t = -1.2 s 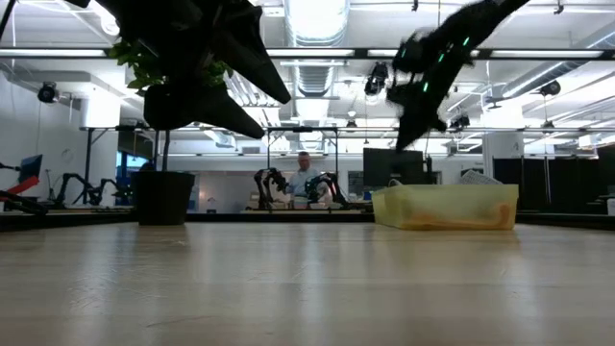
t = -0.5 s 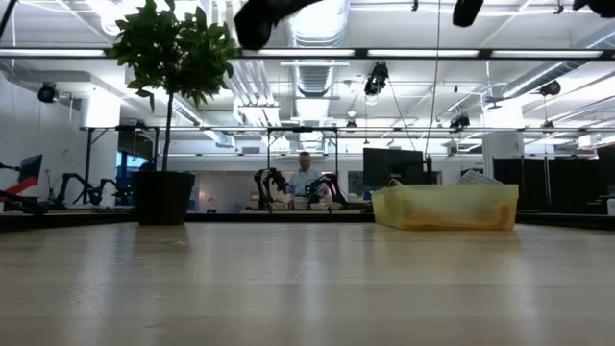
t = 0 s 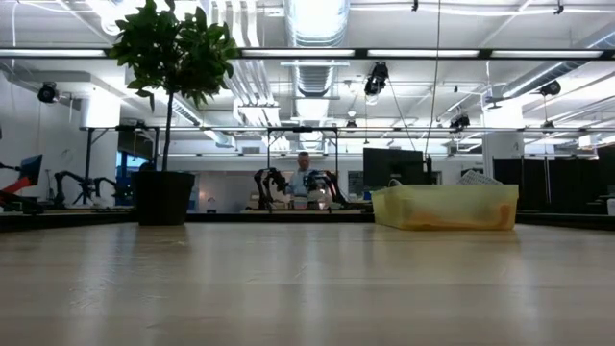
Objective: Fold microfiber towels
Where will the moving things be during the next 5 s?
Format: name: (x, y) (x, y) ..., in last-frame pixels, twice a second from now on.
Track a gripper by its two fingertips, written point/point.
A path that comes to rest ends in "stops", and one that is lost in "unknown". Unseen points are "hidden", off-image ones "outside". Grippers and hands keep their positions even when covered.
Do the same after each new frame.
robot's left gripper: outside outside outside outside (141, 8)/outside (156, 37)/(151, 4) (161, 56)/(157, 26) (163, 79)/(162, 52) (163, 100)/(163, 84) (164, 106)/(164, 91) (164, 106)/(164, 91)
robot's right gripper: outside outside outside outside outside outside outside outside/(496, 10) (496, 6)/(484, 33) (487, 27)/(478, 52) (487, 27)/(478, 52)

